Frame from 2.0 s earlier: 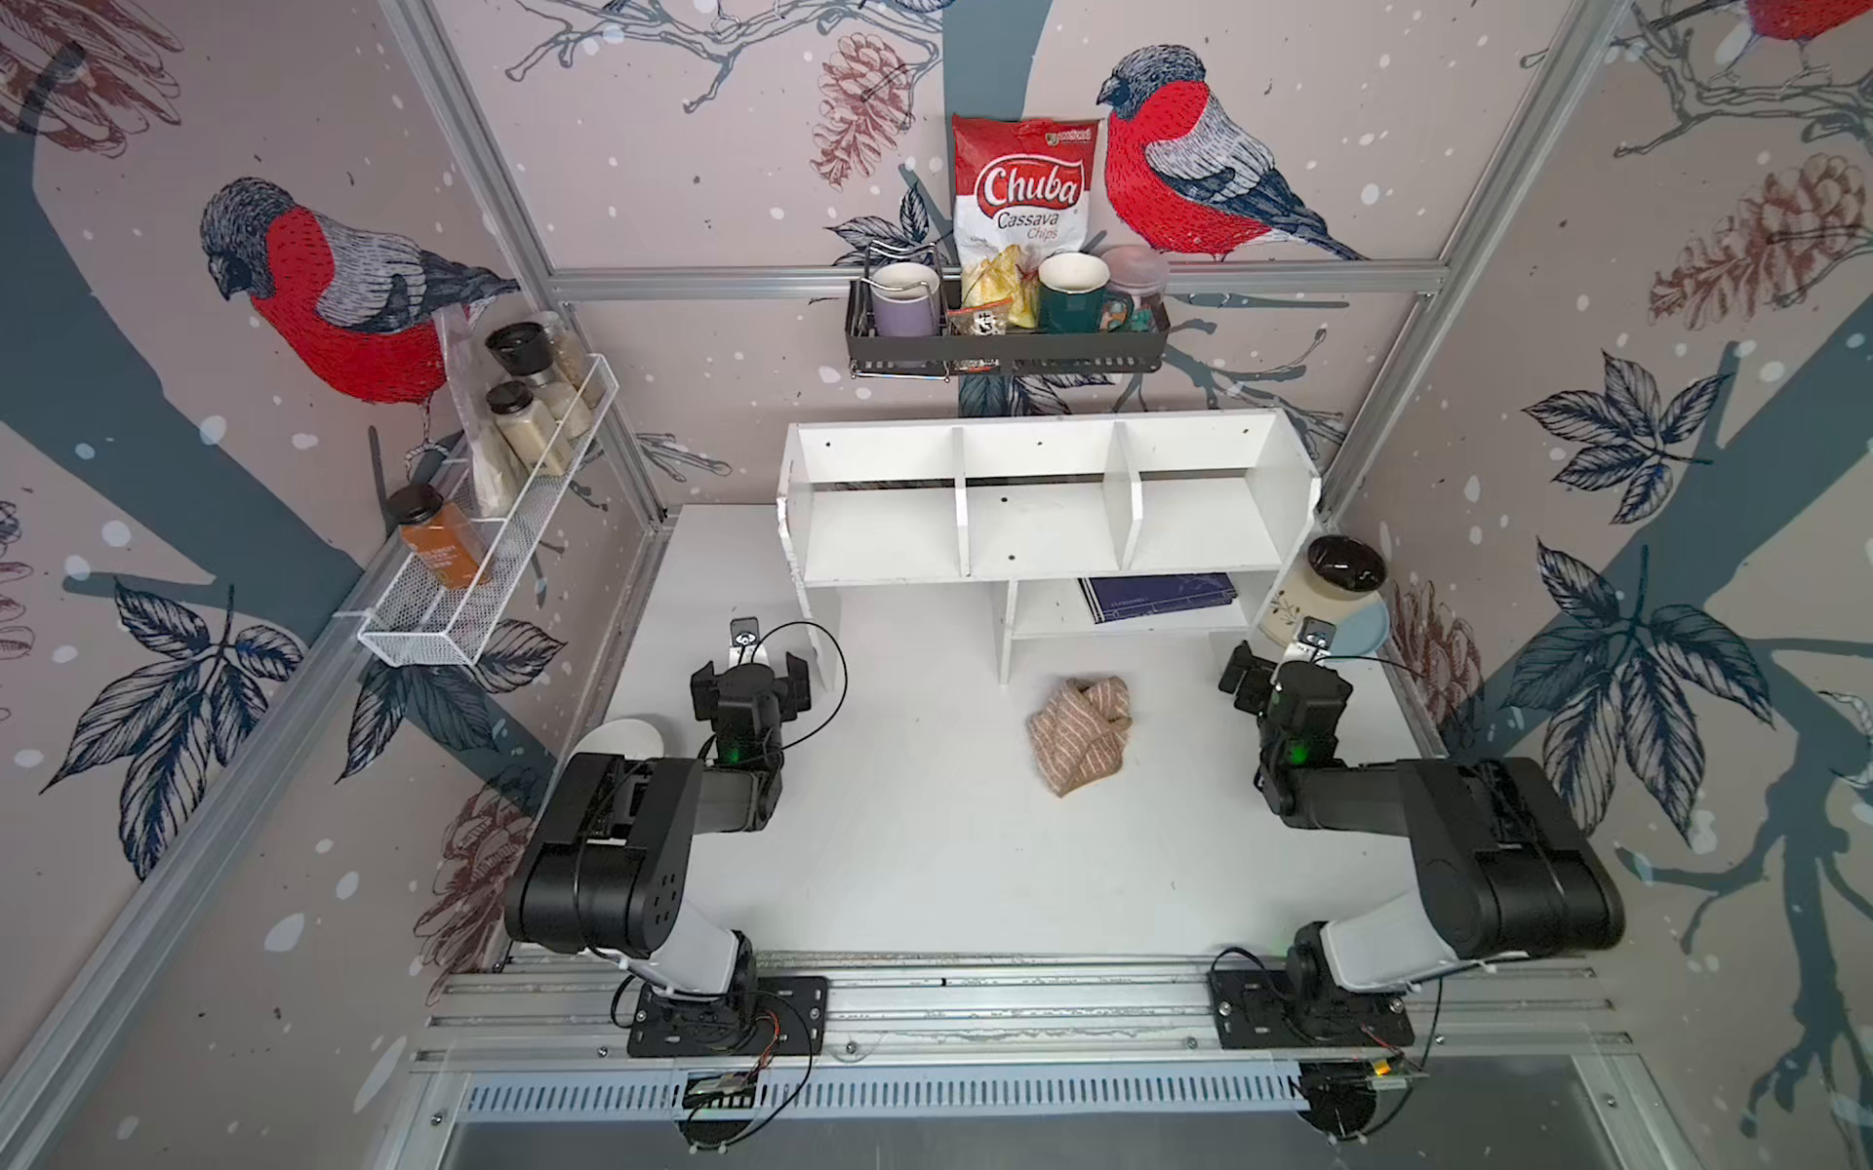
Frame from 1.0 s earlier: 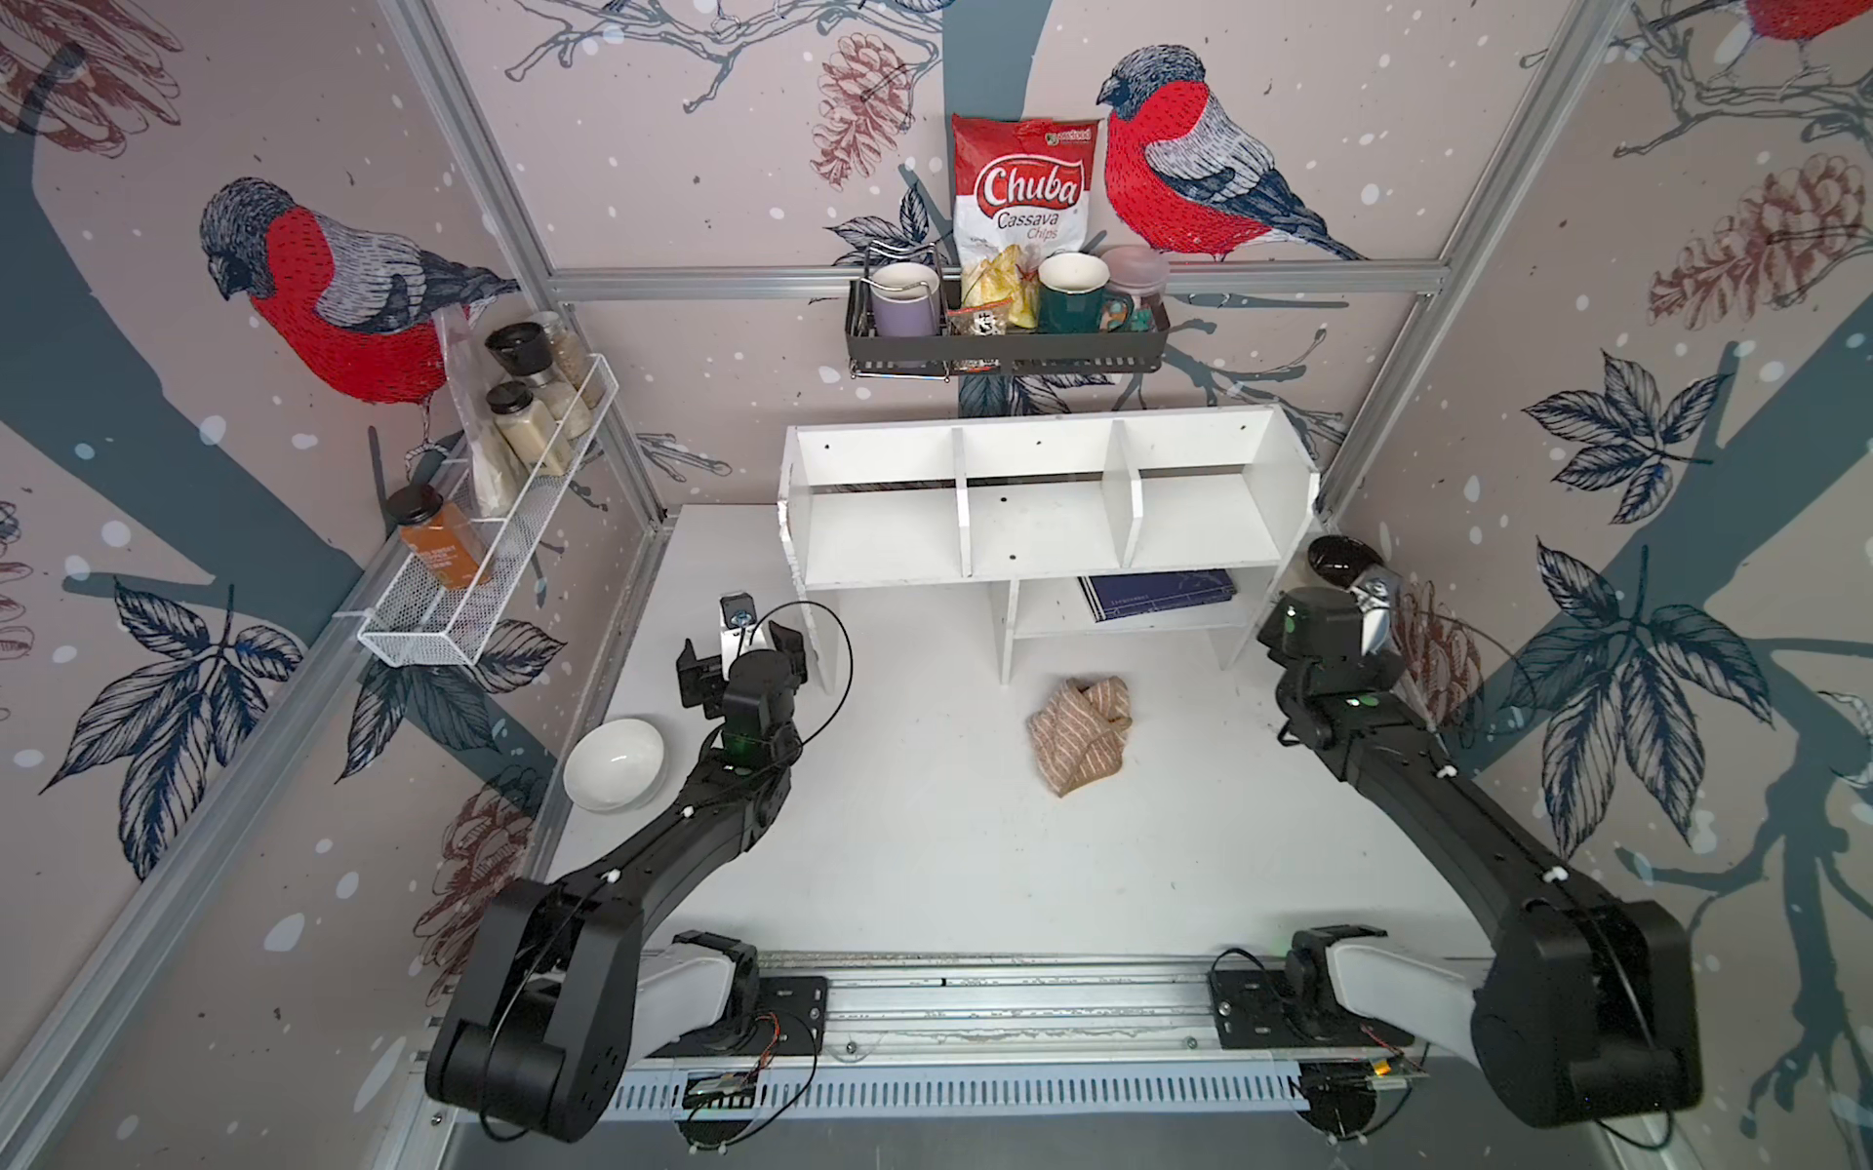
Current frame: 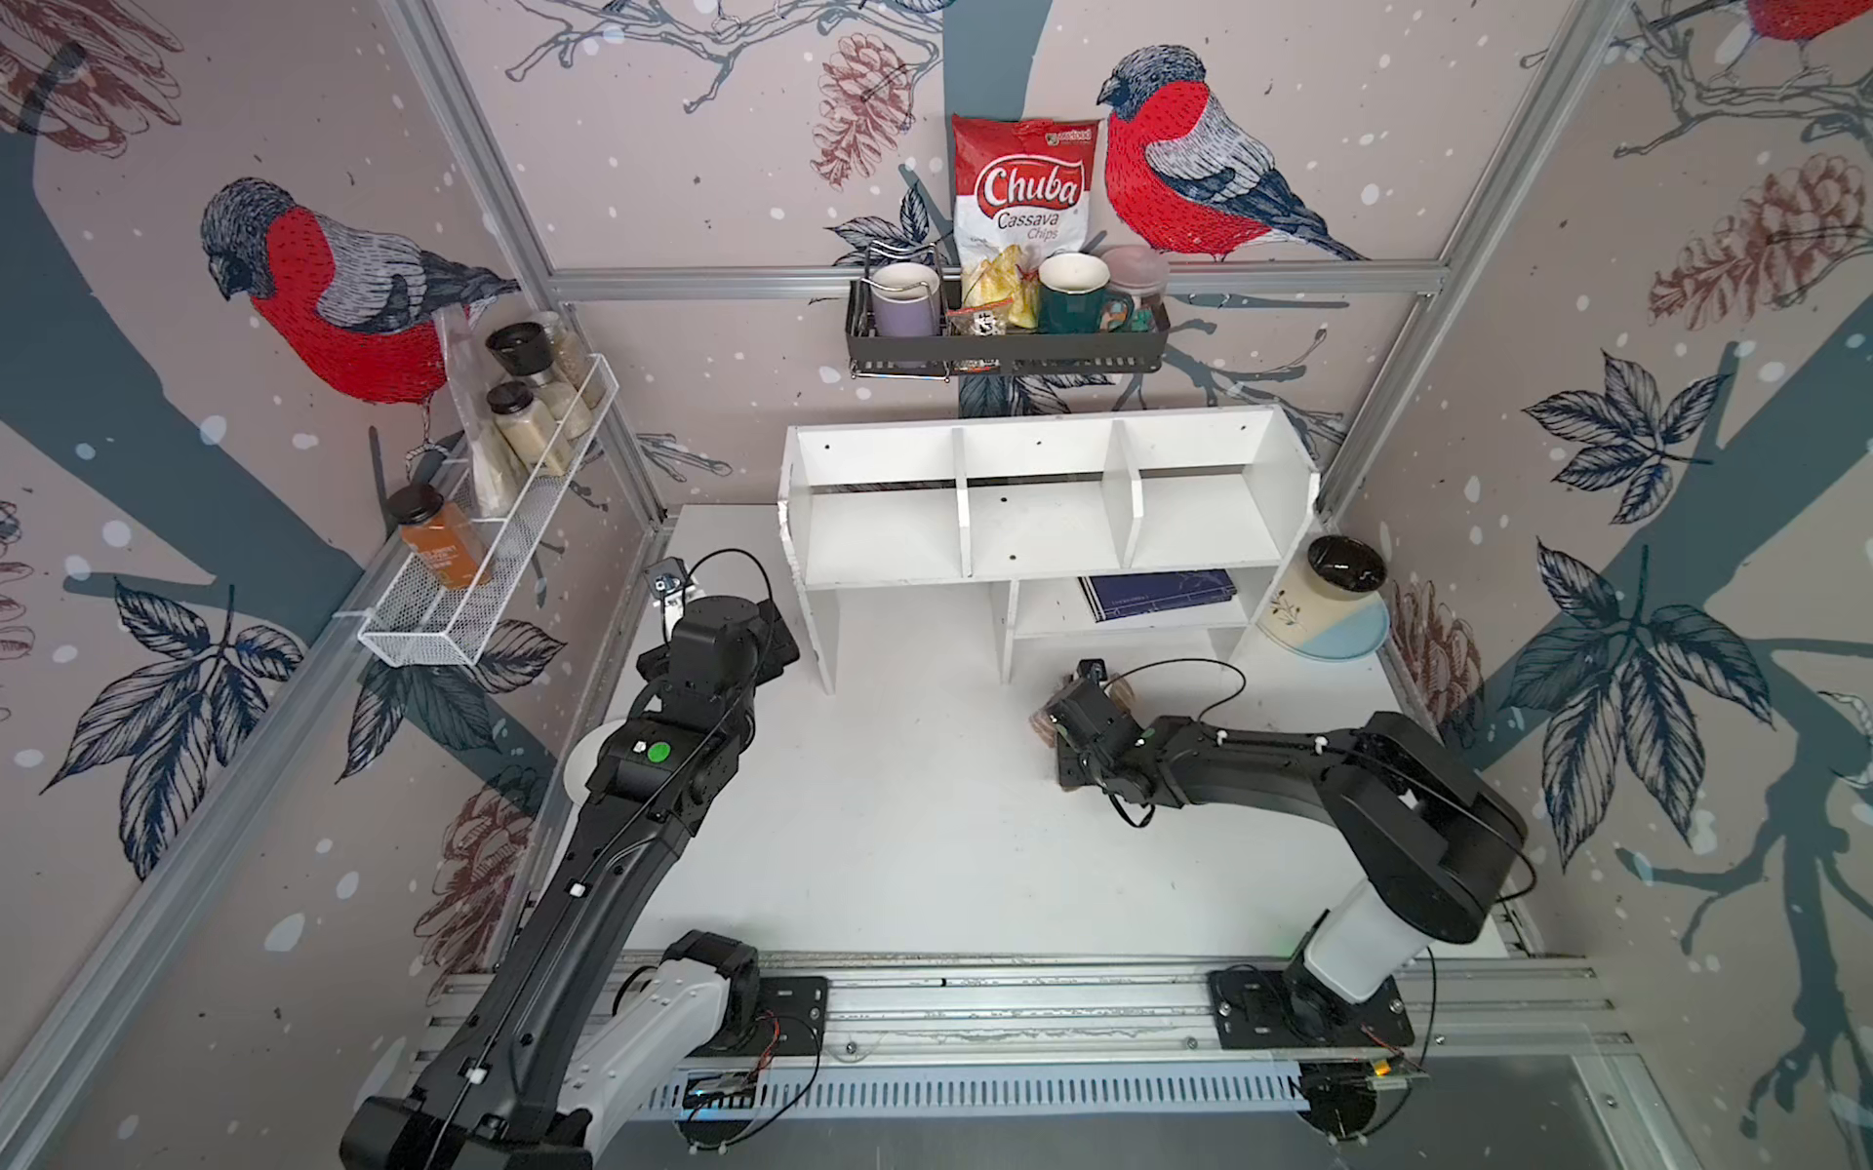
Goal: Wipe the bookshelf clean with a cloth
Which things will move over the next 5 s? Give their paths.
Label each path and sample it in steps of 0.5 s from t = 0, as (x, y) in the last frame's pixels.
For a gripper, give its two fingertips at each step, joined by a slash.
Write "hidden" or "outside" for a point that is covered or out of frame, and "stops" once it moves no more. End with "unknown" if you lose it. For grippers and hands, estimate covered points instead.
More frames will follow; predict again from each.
pink striped cloth: (1080, 720) (1029, 639) (1017, 629) (1116, 604) (1166, 607) (1092, 620) (1131, 609) (1254, 610) (1225, 638) (1167, 642) (1033, 638)
robot's left gripper: (681, 642)/(761, 606) (718, 571)/(785, 546) (760, 534)/(781, 528) (778, 547)/(781, 546) (741, 548)/(816, 538) (787, 516)/(809, 513) stops
robot's right gripper: (1067, 750)/(1092, 749) (1032, 647)/(1037, 646) (1009, 683)/(1014, 682) (1092, 609)/(1097, 609) (1185, 620)/(1189, 621) (1095, 639)/(1099, 639) (1073, 601)/(1077, 601) (1256, 624)/(1259, 626) (1265, 607)/(1269, 610) (1165, 659)/(1168, 660) (1023, 652)/(1026, 652)

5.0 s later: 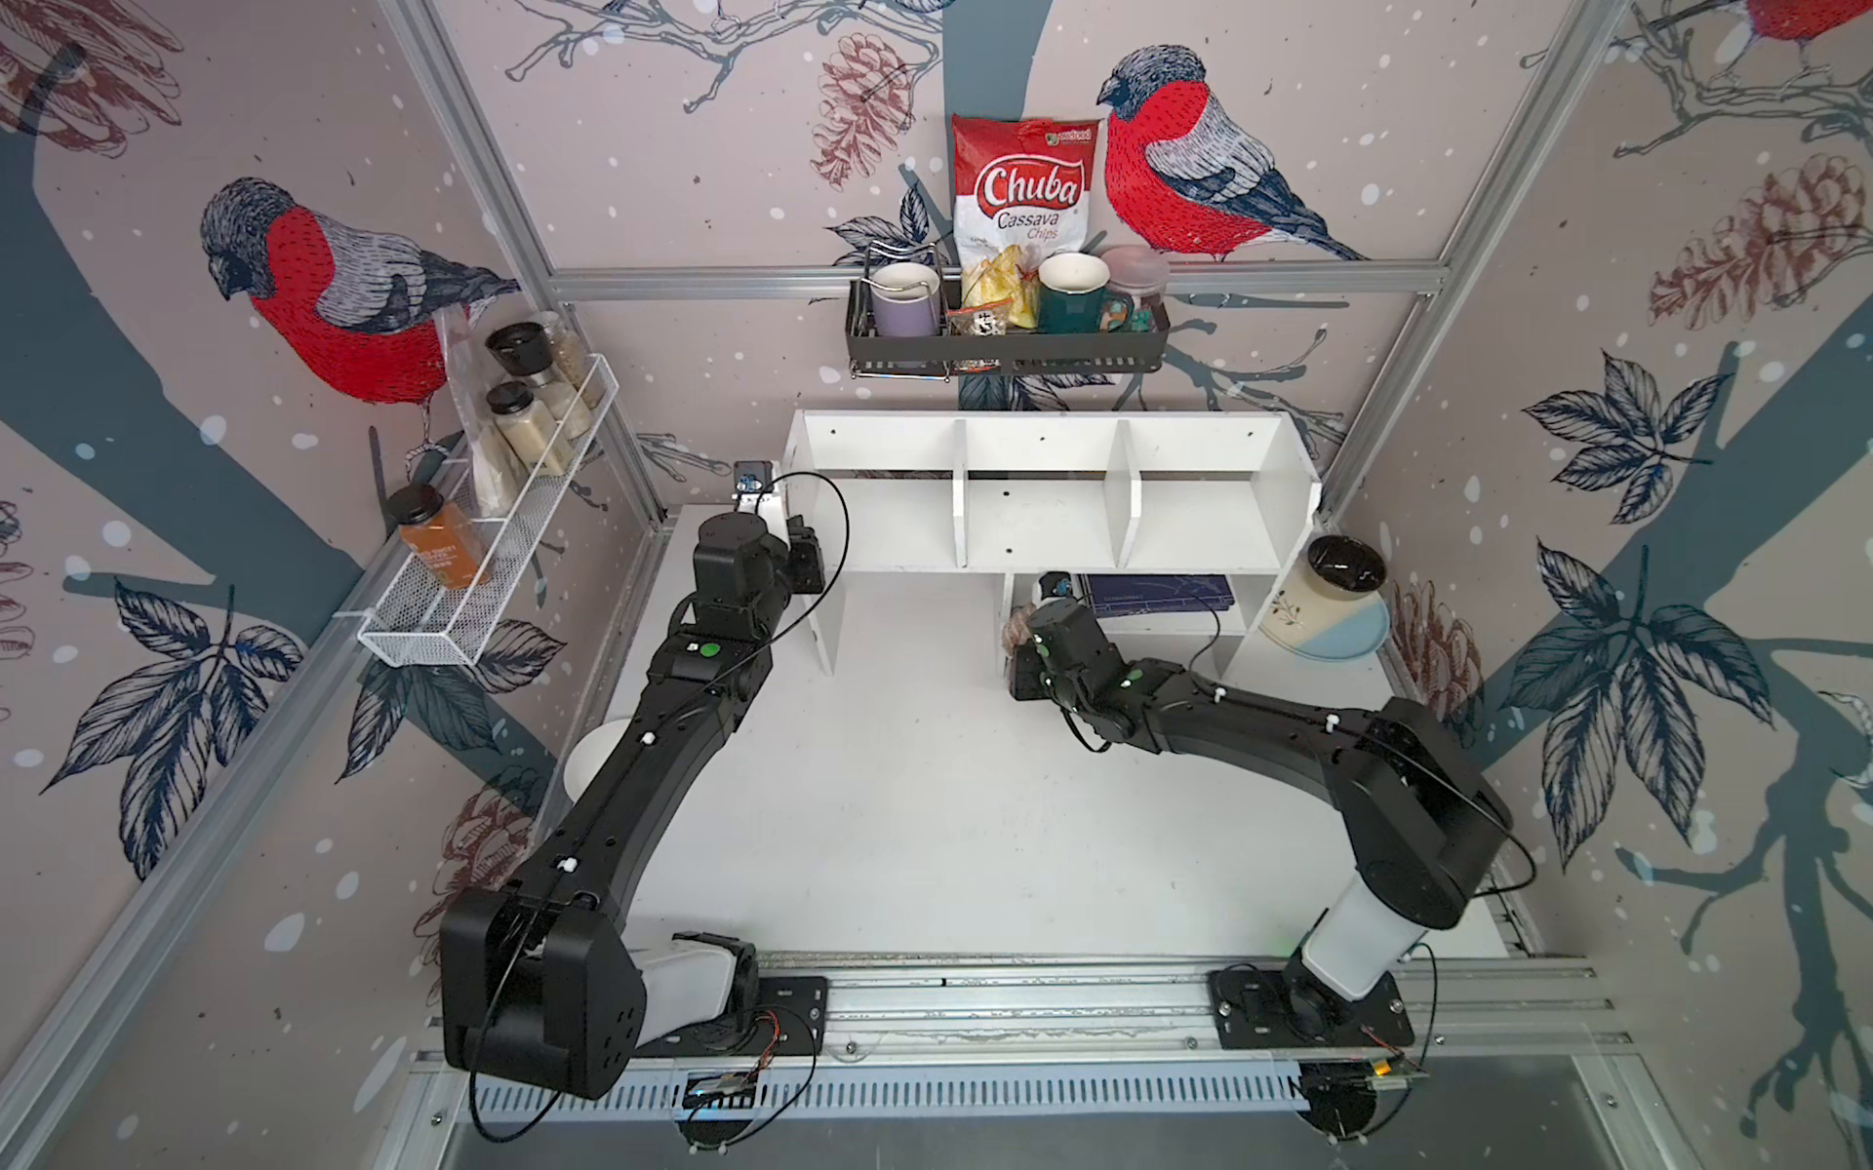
pink striped cloth: (1033, 638) (1241, 614) (1150, 591) (971, 626) (823, 656) (855, 655) (952, 626) (1004, 622) (1043, 649) (1181, 649) (1055, 616)
robot's right gripper: (1023, 652)/(1026, 652) (1235, 638)/(1239, 640) (1142, 598)/(1146, 598) (877, 597)/(881, 596) (803, 659)/(807, 658) (834, 635)/(838, 634) (947, 659)/(951, 658) (1001, 598)/(1005, 598) (1018, 673)/(1021, 673) (1186, 659)/(1189, 661) (1050, 629)/(1054, 629)

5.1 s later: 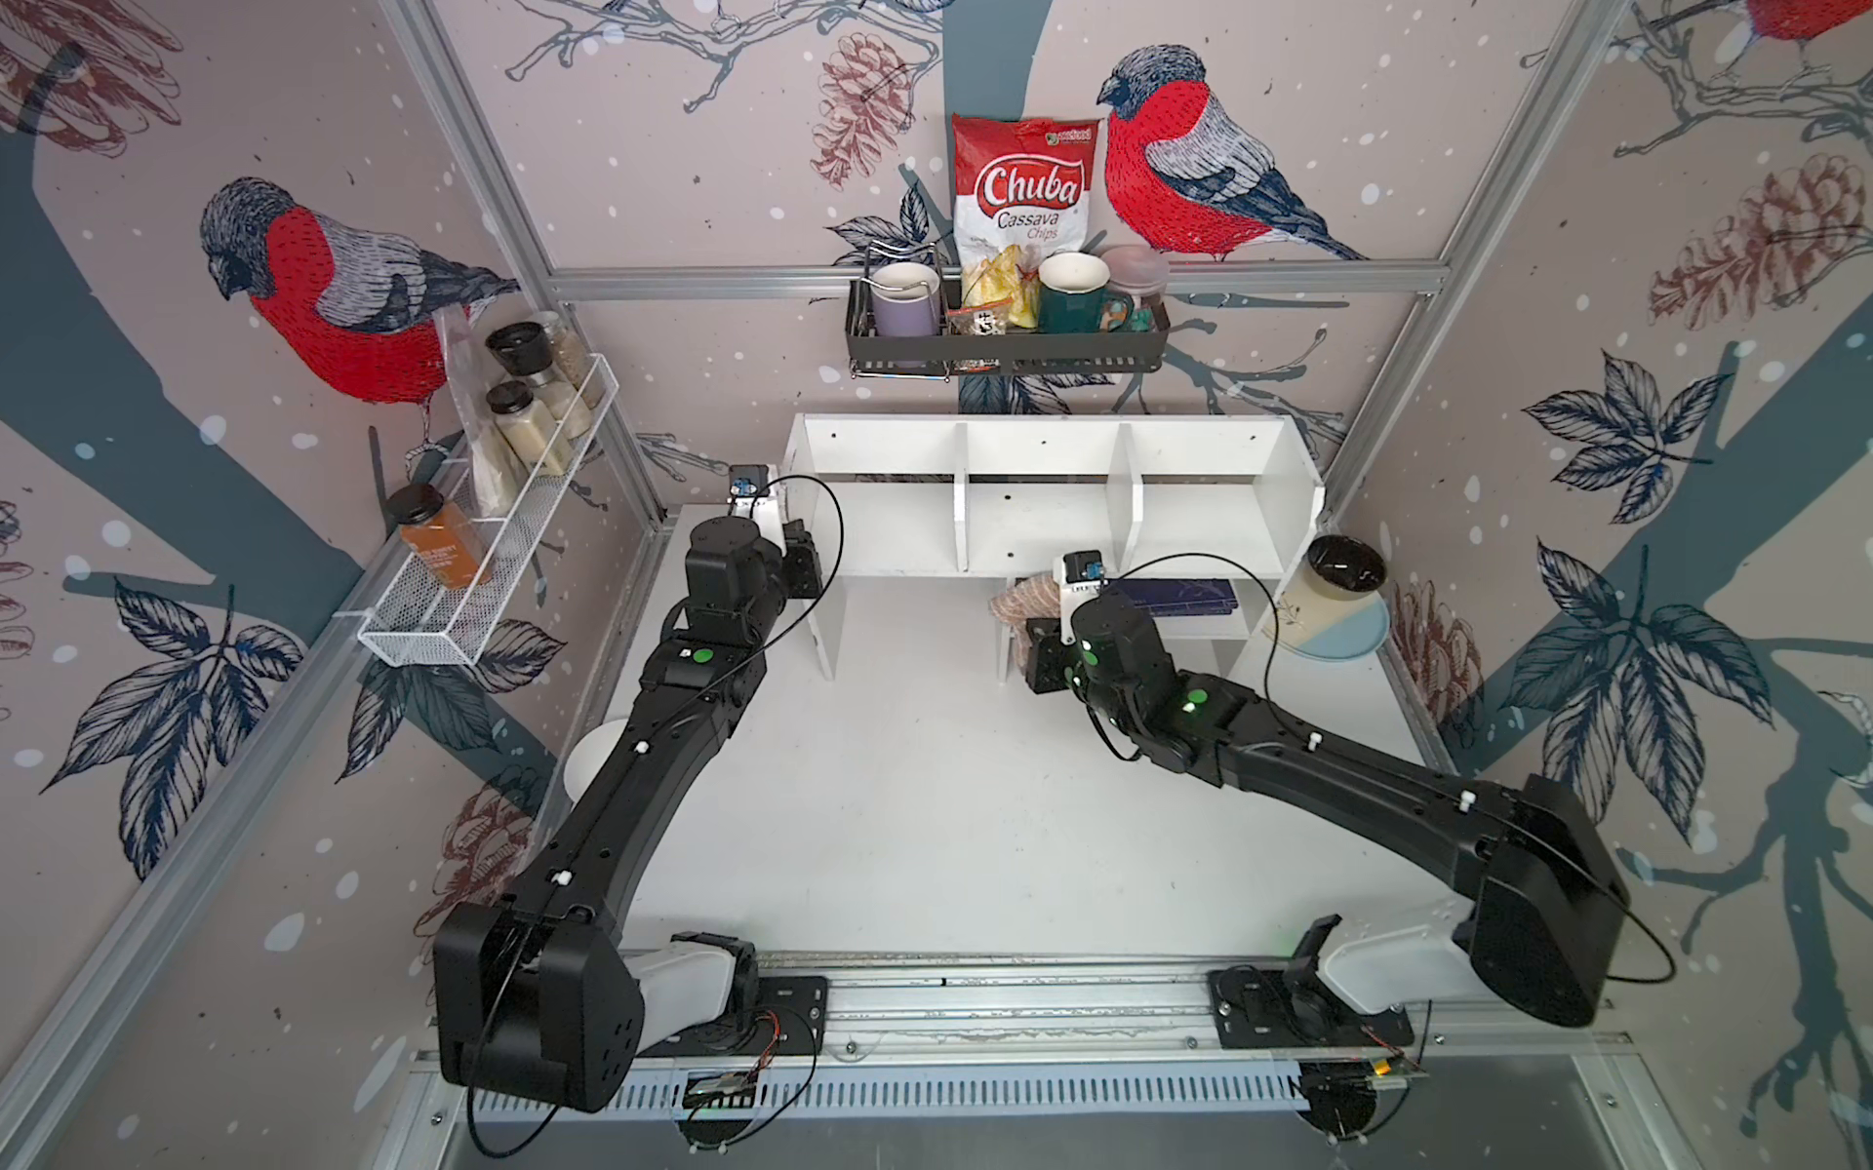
pink striped cloth: (1033, 611) (1210, 603) (1275, 659) (1260, 595) (1232, 541) (1216, 563) (1194, 553) (1182, 535) (1188, 518) (1180, 496) (1235, 466)
robot's right gripper: (1033, 622)/(1037, 622) (1234, 601)/(1238, 602) (1271, 690)/(1275, 692) (1254, 606)/(1257, 608) (1205, 499)/(1210, 501) (1189, 504)/(1253, 530) (1197, 527)/(1202, 528) (1178, 508)/(1240, 521) (1206, 542)/(1211, 543) (1173, 511)/(1176, 512) (1250, 468)/(1254, 469)

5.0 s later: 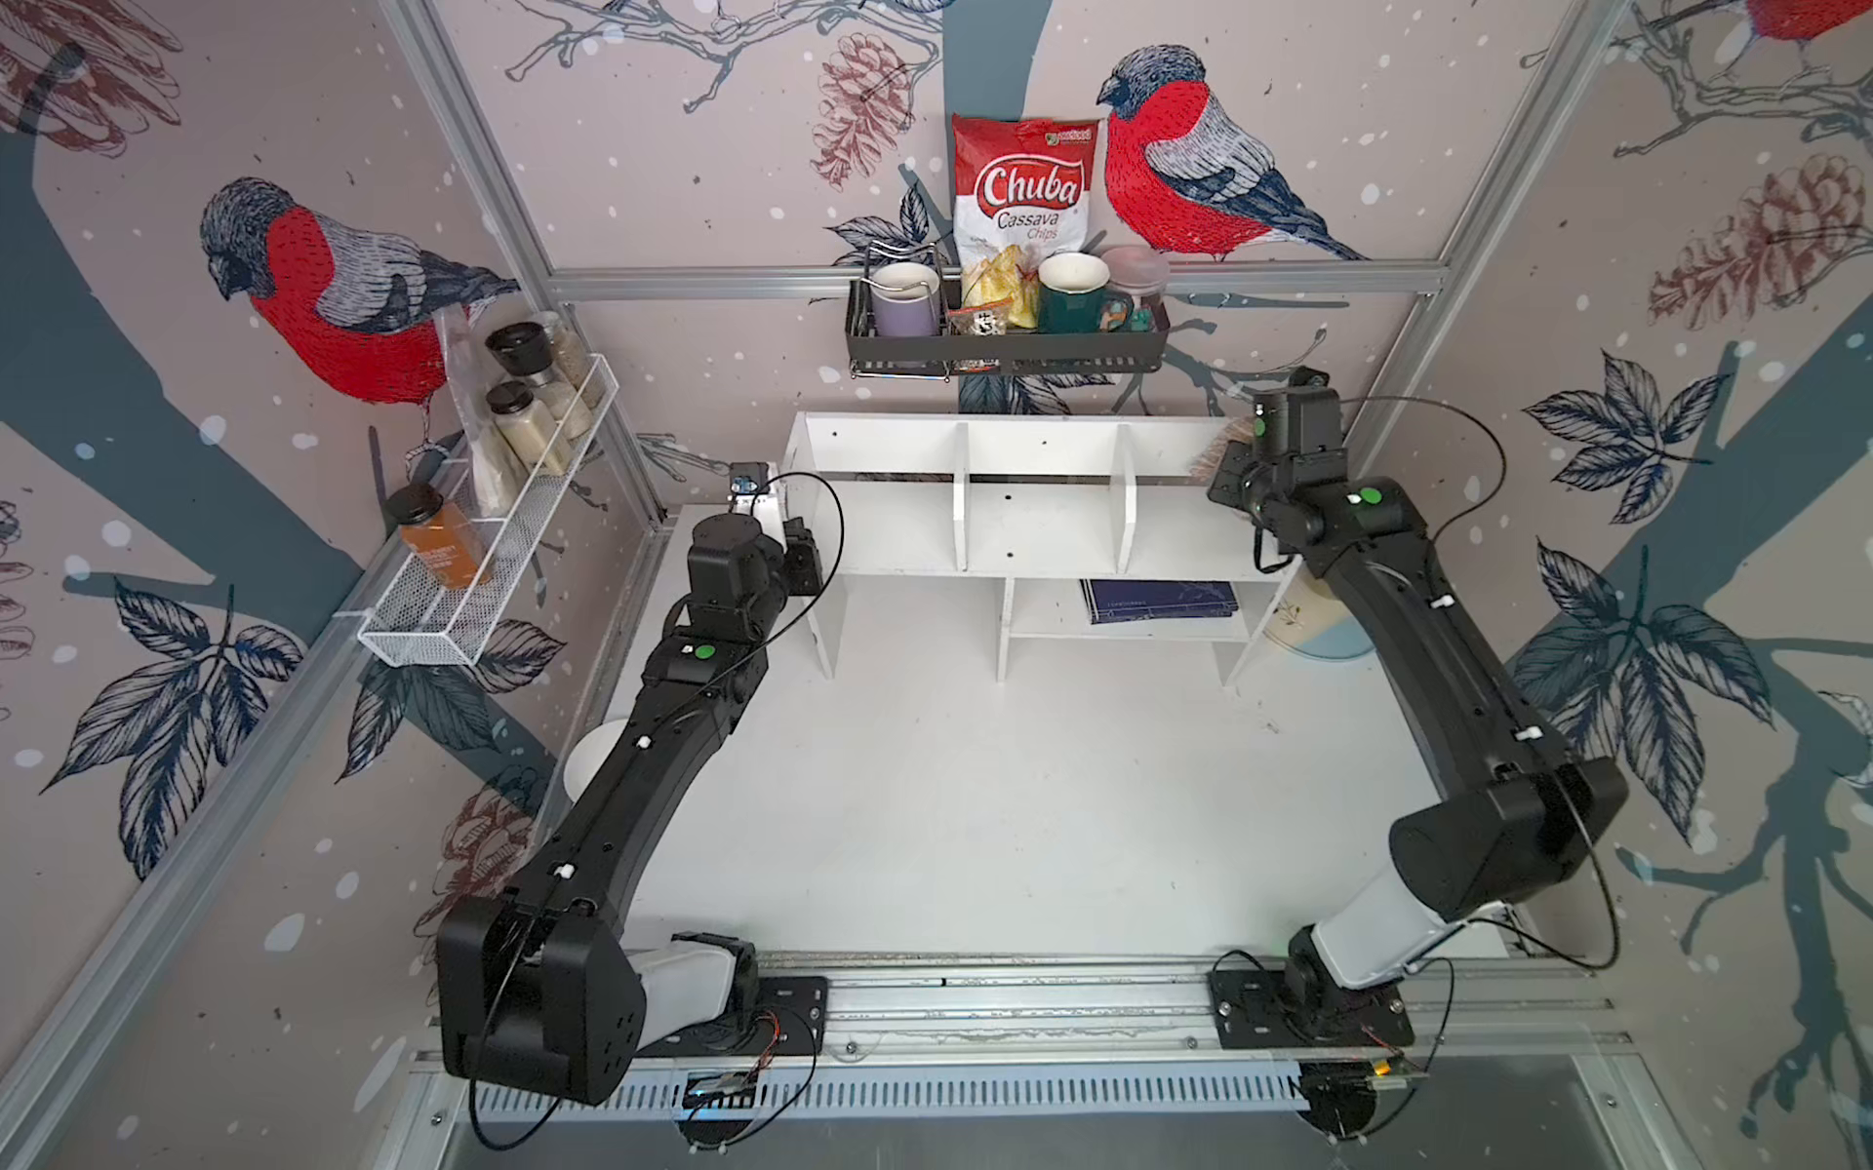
pink striped cloth: (1238, 462) (1189, 520) (1181, 542) (1184, 540) (1174, 521) (1221, 519) (1185, 491) (1217, 517) (1081, 428) (1040, 496) (1047, 505)
robot's right gripper: (1245, 467)/(1248, 468) (1215, 556)/(1219, 557) (1202, 488)/(1255, 503) (1190, 540)/(1218, 547) (1168, 529)/(1172, 529) (1234, 514)/(1238, 515) (1178, 484)/(1182, 484) (1237, 507)/(1241, 508) (1088, 434)/(1093, 434) (1051, 522)/(1055, 522) (1029, 482)/(1034, 482)

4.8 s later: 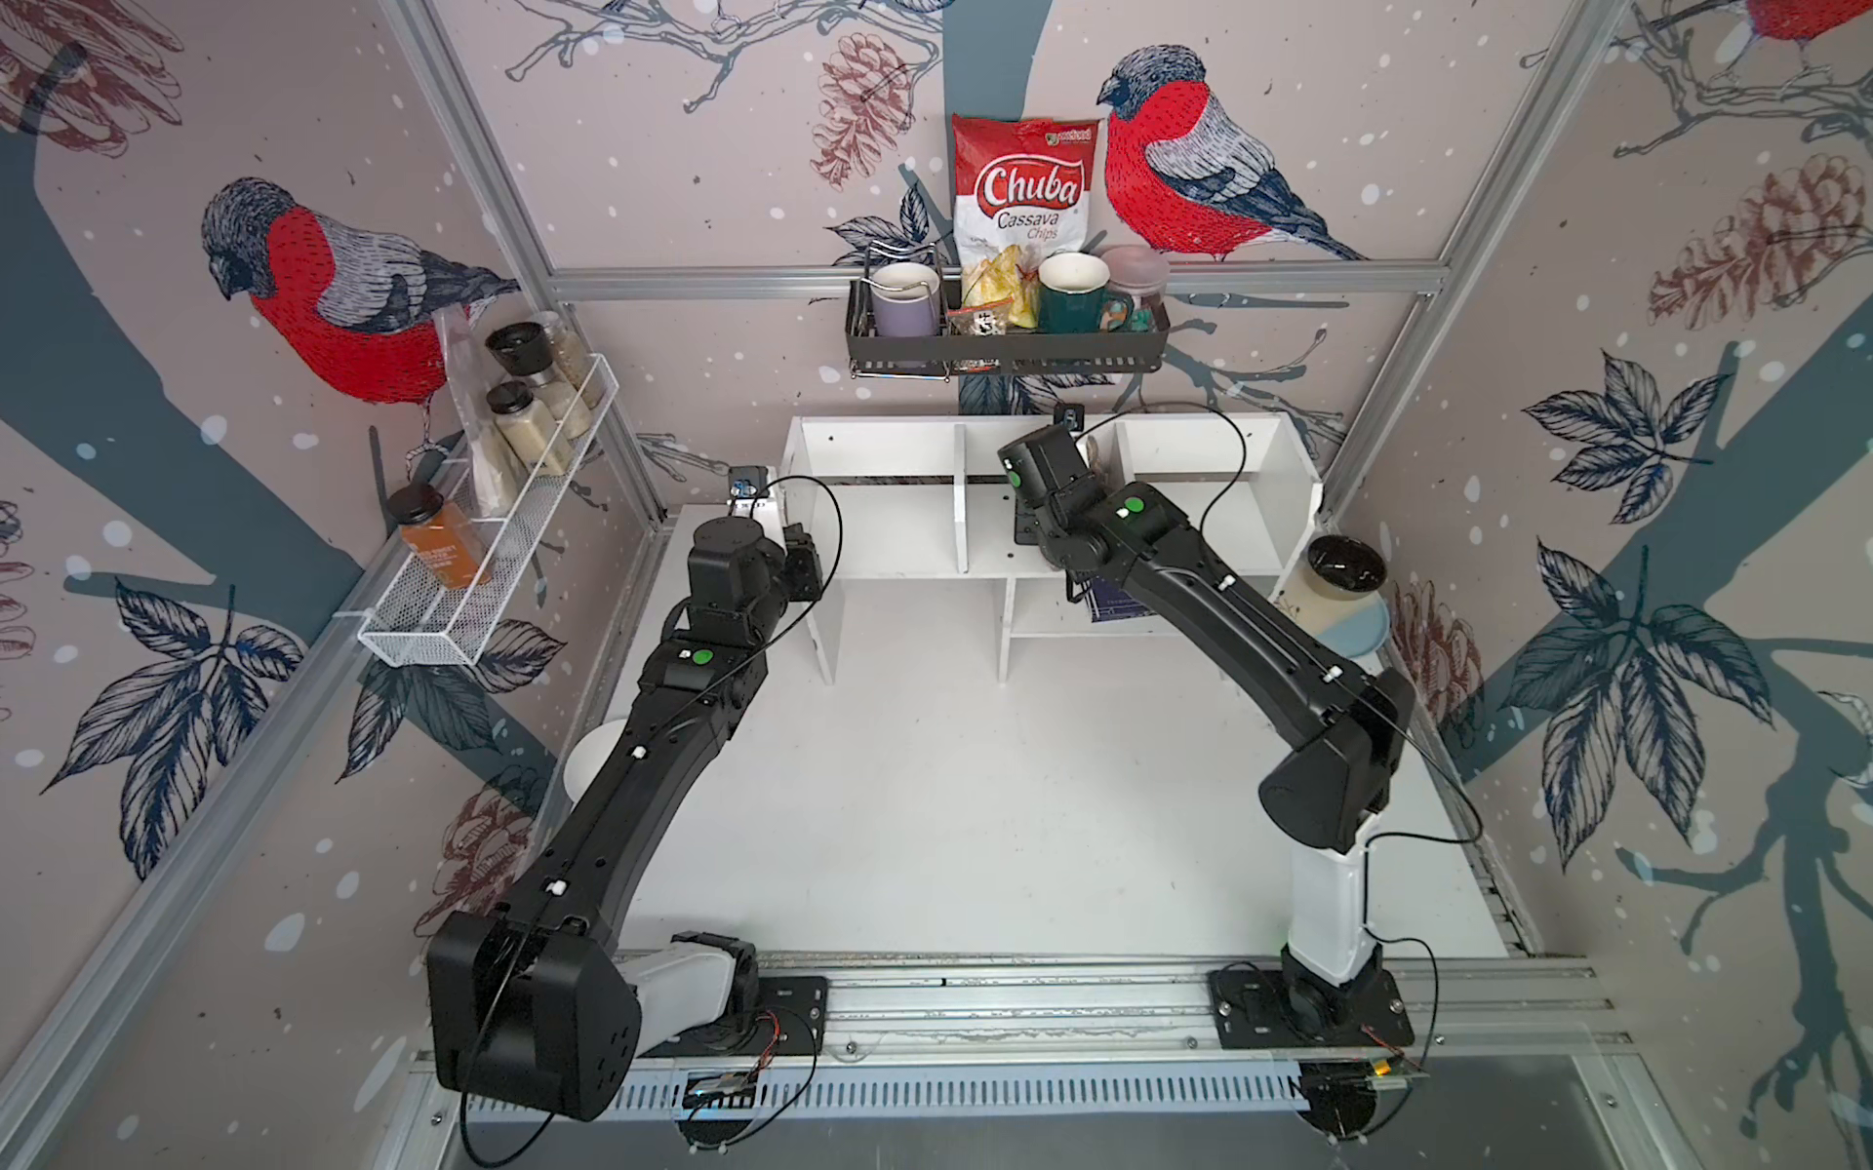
pink striped cloth: (1062, 488) (1029, 524) (1011, 526) (1030, 501) (1059, 521) (1048, 506) (1030, 508) (1013, 532) (1038, 481) (1022, 535) (1026, 471)
robot's right gripper: (1055, 499)/(1059, 499) (1013, 506)/(1017, 506) (1027, 535)/(1031, 535) (1026, 456)/(1029, 457) (1060, 517)/(1064, 517) (1034, 529)/(1038, 530) (1039, 466)/(1043, 466) (1022, 540)/(1025, 540) (1050, 453)/(1054, 453) (1015, 530)/(1018, 529) (1042, 450)/(1046, 450)

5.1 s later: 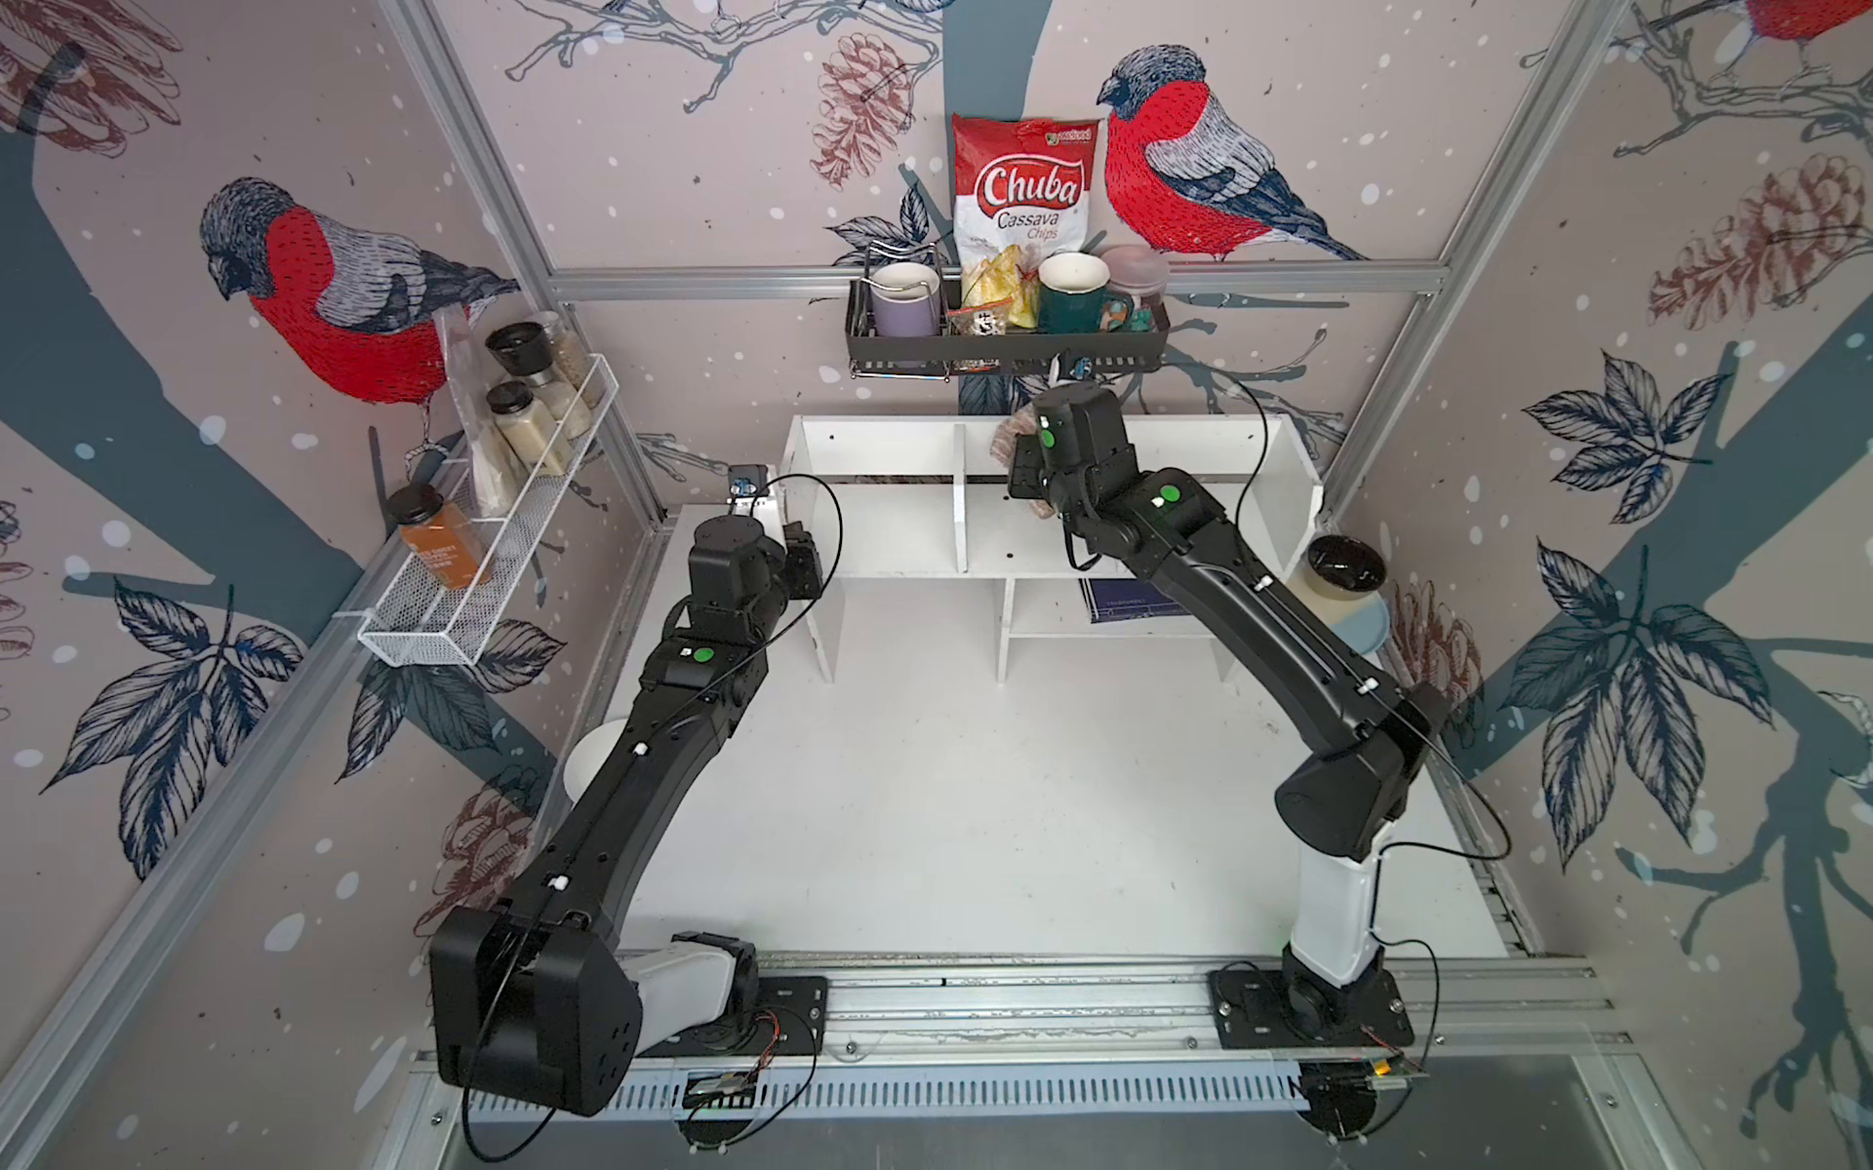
pink striped cloth: (1027, 459) (1004, 511) (975, 560) (945, 581) (931, 565) (875, 526) (890, 533) (902, 529) (904, 486) (866, 480) (916, 523)
robot's left gripper: (792, 526)/(801, 526) (768, 522)/(800, 516) (718, 524)/(769, 509) (898, 550)/(926, 560) (918, 551)/(921, 552) (840, 457)/(843, 458) (866, 489)/(869, 489) (862, 527)/(901, 529) (885, 466)/(889, 466) (837, 459)/(840, 459) (886, 529)/(890, 529)
robot's right gripper: (1035, 440)/(1039, 441) (1018, 490)/(1022, 489) (988, 585)/(991, 583) (950, 594)/(952, 592) (948, 575)/(953, 571) (1200, 462)/(1271, 479) (1288, 503)/(1353, 532) (1285, 538)/(1301, 544) stops

